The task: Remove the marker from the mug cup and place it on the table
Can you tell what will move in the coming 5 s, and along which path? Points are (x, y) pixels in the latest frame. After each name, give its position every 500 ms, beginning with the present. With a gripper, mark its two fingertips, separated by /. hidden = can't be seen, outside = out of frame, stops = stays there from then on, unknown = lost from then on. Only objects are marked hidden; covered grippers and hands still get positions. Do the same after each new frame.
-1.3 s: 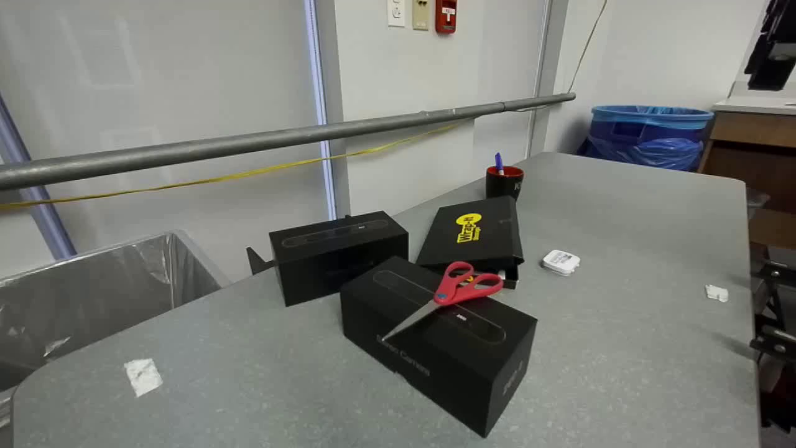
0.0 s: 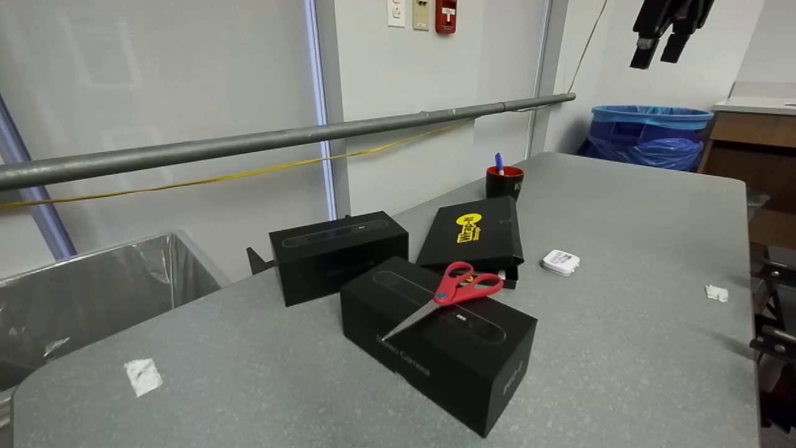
blue-capped marker: (502, 175) (502, 175) (502, 175) (502, 175) (502, 175) (502, 175) (502, 175) (502, 175) (502, 175) (500, 172) (506, 158)
gripper: (669, 58)/(640, 65) (652, 59)/(622, 65) (577, 83)/(540, 86) (563, 94)/(526, 97) (555, 109)/(519, 115) (530, 132)/(496, 140) (510, 146)/(479, 153) (507, 152)/(477, 159) (504, 158)/(482, 163) (497, 161)/(492, 162) (501, 127)/(496, 127)

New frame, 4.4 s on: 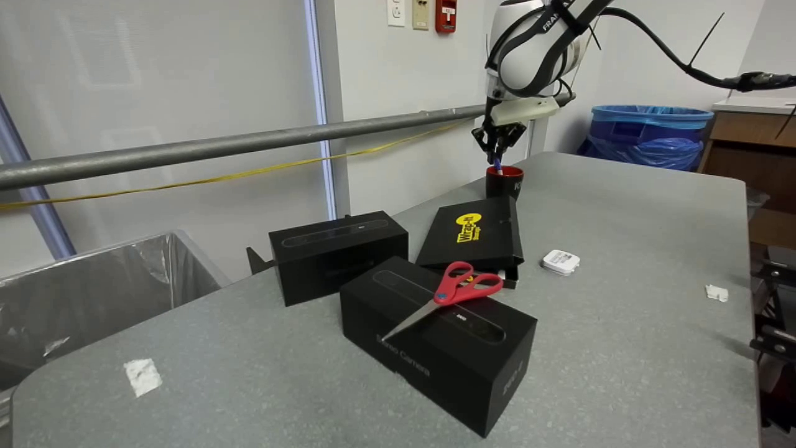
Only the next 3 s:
blue-capped marker: (500, 175) (502, 158) (528, 167) (555, 180) (581, 223) (589, 235) (593, 236)
gripper: (498, 161)/(491, 162) (499, 139)/(494, 140) (523, 102)/(518, 102) (543, 161)/(538, 162) (563, 202)/(558, 204) (570, 216)/(559, 220) (578, 206)/(546, 217)

